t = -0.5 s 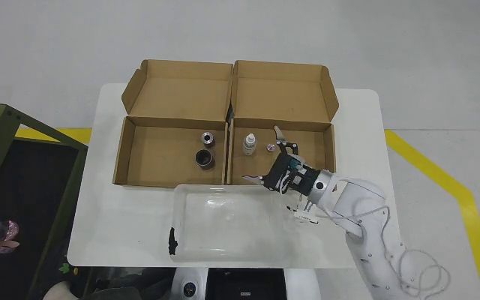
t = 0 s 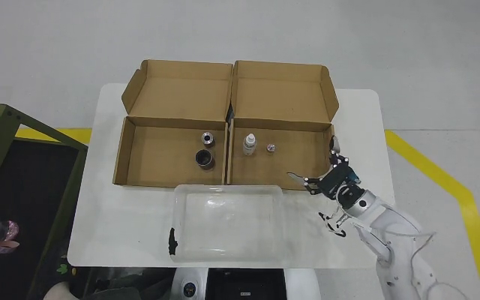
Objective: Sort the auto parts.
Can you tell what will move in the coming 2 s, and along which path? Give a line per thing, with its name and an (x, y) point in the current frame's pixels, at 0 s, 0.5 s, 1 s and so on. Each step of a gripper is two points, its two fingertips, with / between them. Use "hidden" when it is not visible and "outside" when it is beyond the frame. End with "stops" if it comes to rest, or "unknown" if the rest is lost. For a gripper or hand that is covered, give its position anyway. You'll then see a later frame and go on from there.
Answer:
robot's right gripper: (287, 175)/(327, 137) (316, 181)/(362, 150) (323, 183)/(370, 154) stops

